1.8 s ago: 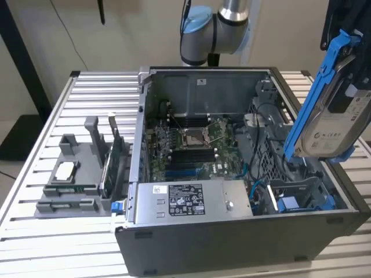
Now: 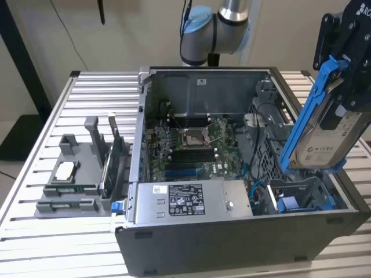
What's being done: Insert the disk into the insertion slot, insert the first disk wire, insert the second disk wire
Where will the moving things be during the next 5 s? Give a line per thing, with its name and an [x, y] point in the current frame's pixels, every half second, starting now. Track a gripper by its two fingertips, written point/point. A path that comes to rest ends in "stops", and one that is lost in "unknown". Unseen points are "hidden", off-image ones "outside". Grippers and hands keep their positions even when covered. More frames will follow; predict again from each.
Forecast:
hard disk in blue caddy: [326, 118] [325, 121] [323, 124] [323, 126] [322, 126] [322, 127] [322, 127] [322, 128] [320, 133] [318, 137] [317, 142]
black two-finger gripper: [328, 128]/[322, 119] [326, 131]/[321, 123] [325, 134]/[319, 126] [324, 136]/[319, 127] [323, 136]/[318, 127] [323, 137]/[318, 128] [323, 137]/[318, 128] [323, 138]/[318, 129] [321, 142]/[316, 133] [320, 146]/[315, 137] [319, 150]/[313, 142]

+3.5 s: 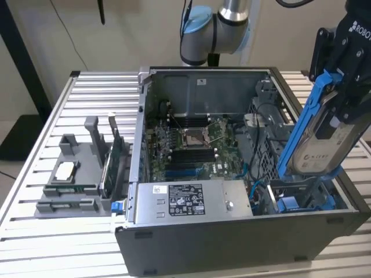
hard disk in blue caddy: [322, 128] [320, 133] [318, 137] [317, 142] [315, 146] [313, 149] [312, 152] [310, 154] [309, 157] [308, 160] [306, 163]
black two-finger gripper: [323, 138]/[318, 129] [321, 142]/[316, 133] [320, 146]/[315, 137] [319, 150]/[313, 142] [317, 154]/[311, 145] [315, 157]/[310, 148] [313, 160]/[308, 151] [312, 162]/[307, 154] [310, 165]/[305, 156] [308, 168]/[304, 159] [307, 171]/[303, 162]

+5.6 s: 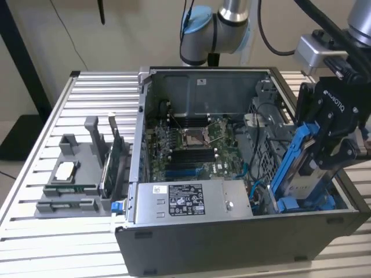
hard disk in blue caddy: [304, 166] [303, 169] [301, 172] [300, 173] [298, 179] [291, 201] [289, 205] stops
black two-finger gripper: [305, 174]/[301, 166] [303, 177]/[299, 169] [301, 180]/[297, 171] [301, 182]/[297, 173] [300, 182]/[295, 173] [299, 182]/[290, 167] [299, 180]/[289, 164] [299, 178]/[289, 161] [300, 176]/[290, 159] [301, 173]/[291, 156] [301, 171]/[291, 154]

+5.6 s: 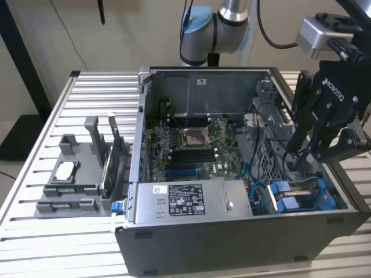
black two-finger gripper: [302, 169]/[292, 151] [302, 166]/[293, 149] [302, 163]/[293, 146] [302, 160]/[293, 144] [303, 158]/[294, 141] [301, 154]/[292, 138] [298, 151]/[290, 135] [298, 150]/[290, 134] [301, 152]/[292, 135] [299, 150]/[294, 141] [297, 149]/[294, 145]

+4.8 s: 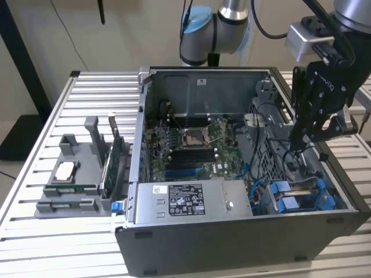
black disk wire: [282, 141] [282, 141] [282, 141] [282, 141] [283, 141] [284, 142] [285, 143] [286, 145] [287, 147] stops
black two-finger gripper: [297, 149]/[294, 145] [297, 149]/[294, 145] [296, 149]/[294, 145] [297, 150]/[295, 146] [298, 151]/[296, 147] [300, 154]/[297, 150] [301, 157]/[299, 153] [303, 161]/[300, 157] [304, 165]/[302, 161] [305, 167]/[303, 163] [306, 169]/[304, 165]

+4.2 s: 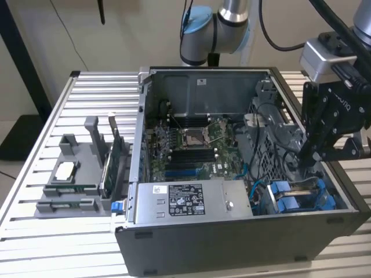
black two-finger gripper: [305, 166]/[303, 162] [306, 168]/[303, 164] [306, 169]/[304, 165] [307, 171]/[305, 167] [308, 173]/[306, 169] [310, 175]/[308, 171] [312, 177]/[310, 173] [314, 180]/[311, 176] [313, 182]/[311, 177] stops

